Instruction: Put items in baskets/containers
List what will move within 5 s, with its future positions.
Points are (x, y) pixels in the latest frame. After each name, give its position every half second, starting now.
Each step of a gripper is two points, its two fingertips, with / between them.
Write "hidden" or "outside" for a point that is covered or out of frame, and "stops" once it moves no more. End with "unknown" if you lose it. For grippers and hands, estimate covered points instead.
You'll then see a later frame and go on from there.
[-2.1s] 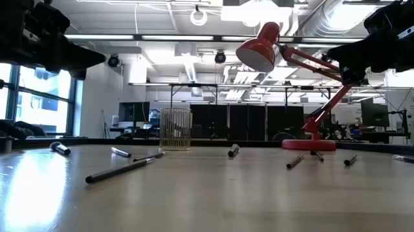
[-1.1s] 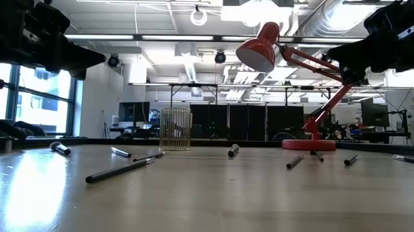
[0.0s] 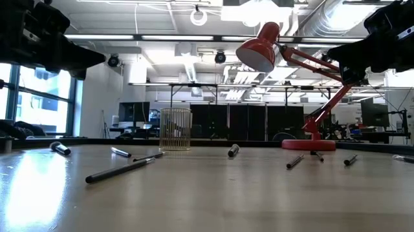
robot's left gripper: (104, 61)/(103, 61) (104, 58)/(104, 58) (105, 64)/(105, 64) (117, 73)/(117, 73) (147, 79)/(147, 79) (161, 77)/(161, 77) (146, 67)/(146, 67) (127, 49)/(127, 49) (118, 57)/(118, 57) (114, 58)/(114, 58) (113, 61)/(113, 61)
robot's right gripper: (330, 52)/(330, 52) (330, 51)/(330, 52) (330, 51)/(330, 52) (330, 52)/(330, 52) (330, 51)/(330, 52) (327, 47)/(327, 47) (277, 39)/(277, 39) (220, 65)/(220, 65) (229, 113)/(232, 114) (230, 134)/(240, 135) (235, 157)/(246, 157)

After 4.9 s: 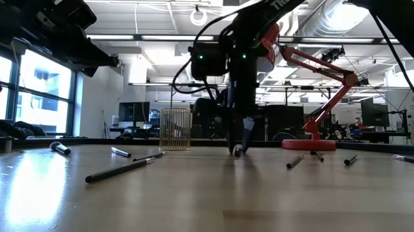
thick makeup brush with silver ferrule: (237, 151) (242, 151) (257, 133) (223, 106) (181, 78) (175, 103) (175, 126) stops
robot's left gripper: (113, 61)/(113, 61) (116, 64)/(116, 64) (120, 66)/(119, 66) (120, 67)/(120, 67) (120, 67)/(120, 67) (120, 68)/(120, 68) (121, 71)/(121, 71) (142, 82)/(142, 82) (168, 106)/(168, 106) (177, 122)/(177, 122) (172, 124)/(179, 121)
robot's right gripper: (233, 156)/(244, 155) (240, 158)/(242, 158) (248, 133)/(249, 133) (212, 50)/(213, 52) (175, 58)/(176, 60) (174, 86)/(179, 88) (178, 72)/(180, 74) (234, 106)/(234, 107) (258, 102)/(258, 102) stops

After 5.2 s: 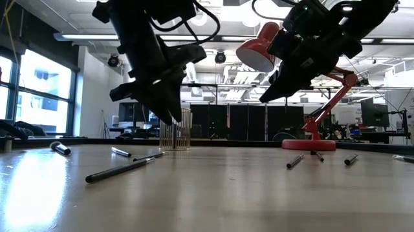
thin black makeup brush: (149, 157) (141, 156) (109, 153) (111, 153) (112, 153) (124, 154) (144, 155) (160, 155) (171, 154) (178, 154) (178, 153)
slim black and silver makeup brush: (121, 152) (112, 152) (77, 152) stops
robot's left gripper: (170, 124)/(178, 122) (159, 150)/(161, 150) (155, 156)/(161, 155) (145, 142)/(153, 140) (109, 148)/(113, 149) (98, 162)/(98, 162) (115, 162)/(115, 162) (141, 158)/(141, 158) (159, 154)/(159, 154) (161, 154)/(161, 154) (169, 150)/(169, 150)
robot's right gripper: (259, 99)/(259, 99) (258, 98)/(258, 98) (258, 98)/(258, 98) (257, 97)/(257, 97) (251, 90)/(250, 90) (247, 92)/(247, 93) (230, 127)/(228, 127) (230, 133)/(229, 133) (221, 147)/(218, 145) (218, 168)/(214, 164) (224, 173)/(224, 173)

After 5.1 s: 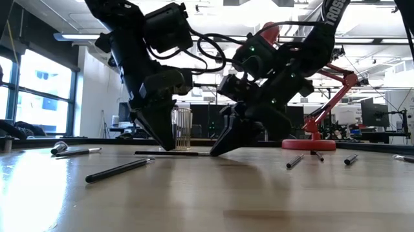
thin black makeup brush: (179, 153) (184, 150) (188, 146) (184, 144) (181, 141) (182, 140) (179, 133) (159, 97) (149, 69) (172, 79) (174, 114)
robot's left gripper: (169, 149)/(170, 149) (161, 152)/(163, 152) (177, 139)/(179, 139) (177, 157)/(179, 158) (176, 154)/(178, 155) (177, 155)/(178, 155) (172, 151)/(172, 151) (157, 87)/(158, 87) (157, 73)/(157, 73) (179, 86)/(179, 85) (182, 92)/(182, 89)
robot's right gripper: (224, 171)/(224, 171) (226, 153)/(226, 153) (221, 138)/(221, 138) (213, 129)/(213, 129) (212, 128)/(212, 128) (216, 129)/(216, 129) (245, 118)/(245, 118) (260, 122)/(260, 122) (229, 88)/(229, 88) stops

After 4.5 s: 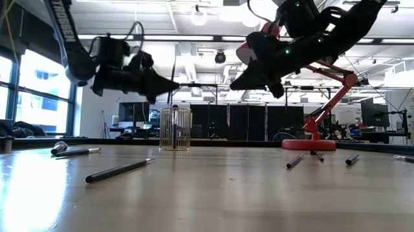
thin black makeup brush: (172, 79) (174, 114) (175, 128) stops
black eyeshadow brush: (351, 160) (351, 160) (351, 160) (351, 160) (351, 160) (351, 160) (351, 160) (351, 160) (351, 160) (336, 140) (312, 106)
robot's left gripper: (179, 86)/(179, 85) (182, 92)/(182, 89) (186, 60)/(186, 57) (197, 61)/(197, 61) (179, 87)/(179, 87) (161, 97)/(161, 97) (140, 112)/(140, 112) (139, 111)/(139, 111) (138, 110)/(138, 110) (139, 110)/(139, 110) (154, 104)/(154, 104)
robot's right gripper: (229, 87)/(230, 87) (229, 87)/(230, 87) (239, 104)/(239, 104) (282, 110)/(282, 110) (280, 100)/(280, 100) (307, 112)/(307, 112) (356, 119)/(356, 119) (348, 139)/(358, 138) (346, 162)/(360, 163) (345, 162)/(348, 162) (310, 112)/(310, 112)

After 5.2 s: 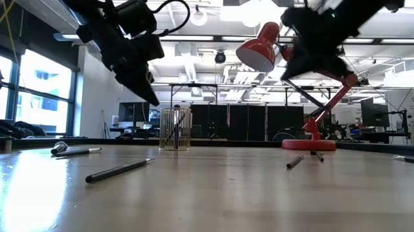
black eyeshadow brush: (302, 92) (233, 78) (185, 72) (175, 96) (175, 108) (173, 123) stops
robot's left gripper: (157, 104)/(157, 104) (152, 101)/(152, 101) (133, 104)/(133, 104) (124, 102)/(124, 102) (123, 104)/(123, 104) (123, 104)/(123, 104) (140, 98)/(140, 98) (101, 103)/(101, 103) (61, 119)/(65, 119) (33, 136)/(49, 138) (44, 136)/(62, 137)
robot's right gripper: (278, 78)/(278, 78) (224, 53)/(224, 53) (186, 45)/(186, 45) (172, 69)/(172, 69) (171, 77)/(173, 78) (176, 60)/(178, 62) (239, 91)/(239, 91) (268, 131)/(268, 131) (274, 135)/(274, 135) stops

